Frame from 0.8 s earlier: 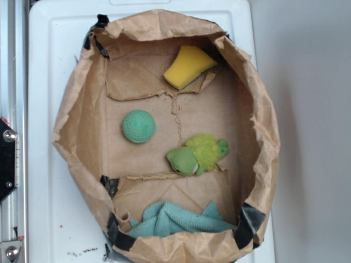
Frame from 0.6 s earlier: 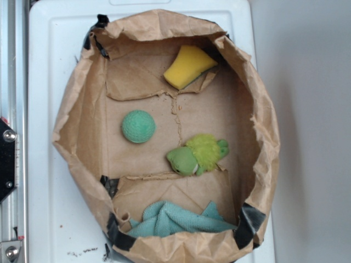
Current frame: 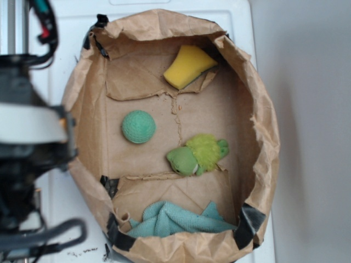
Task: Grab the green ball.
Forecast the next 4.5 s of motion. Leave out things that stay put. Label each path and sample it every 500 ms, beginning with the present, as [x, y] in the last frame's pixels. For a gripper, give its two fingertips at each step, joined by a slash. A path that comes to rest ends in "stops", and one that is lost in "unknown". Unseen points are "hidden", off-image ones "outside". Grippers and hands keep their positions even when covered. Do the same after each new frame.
black robot gripper: [11, 189]/[36, 123] [121, 163]/[155, 98] [154, 144]/[195, 84] [154, 138]/[195, 82] [154, 137]/[195, 82] [143, 144]/[181, 92] [150, 149]/[185, 104] [153, 150]/[185, 112] [151, 144]/[173, 120] [162, 138]/[179, 121]

